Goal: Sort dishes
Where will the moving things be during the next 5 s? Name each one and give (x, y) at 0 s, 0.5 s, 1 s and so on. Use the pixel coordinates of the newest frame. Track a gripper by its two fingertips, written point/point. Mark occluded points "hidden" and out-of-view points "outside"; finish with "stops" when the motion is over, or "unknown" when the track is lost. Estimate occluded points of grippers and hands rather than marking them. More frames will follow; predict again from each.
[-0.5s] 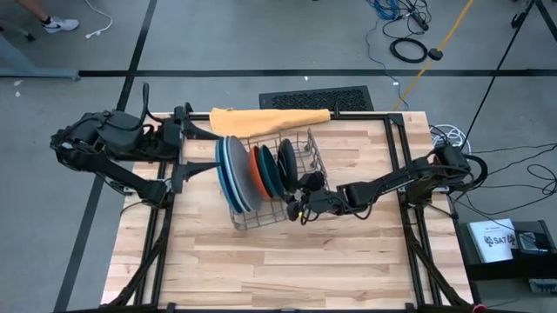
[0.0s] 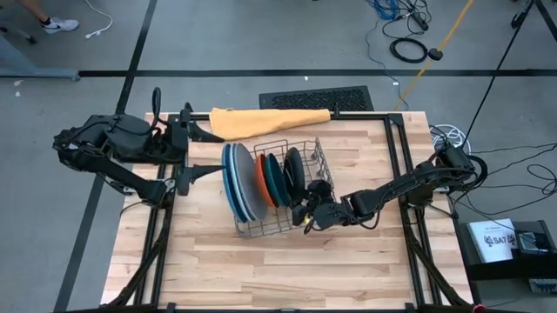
wire dish rack: (283, 189) (290, 190) (298, 191) (305, 192) stops
blue plate: (235, 183) (242, 185) (249, 186) (257, 188) stops
light blue plate: (243, 183) (250, 184) (257, 185) (264, 187) stops
gray plate: (250, 182) (257, 183) (264, 185) (271, 186) stops
orange bowl: (265, 181) (272, 182) (279, 183) (286, 184) stops
teal bowl: (277, 180) (283, 181) (290, 182) (296, 183) stops
black bowl: (294, 175) (304, 176) (314, 178) (325, 179) stops
robot's left gripper: (224, 141)/(224, 166) (225, 141)/(225, 167) (225, 141)/(225, 167) (226, 142)/(226, 167) (249, 179)/(247, 198) (218, 196)/(218, 196) (210, 187)/(210, 187) (214, 193)/(214, 193) (217, 195)/(217, 195) stops
robot's right gripper: (285, 198)/(295, 190) (297, 189)/(308, 182) (312, 166)/(327, 161) (306, 169)/(321, 162) (310, 241)/(314, 230) (347, 232)/(347, 232) (370, 209)/(370, 209) (371, 210)/(371, 210) (369, 203)/(369, 203) stops

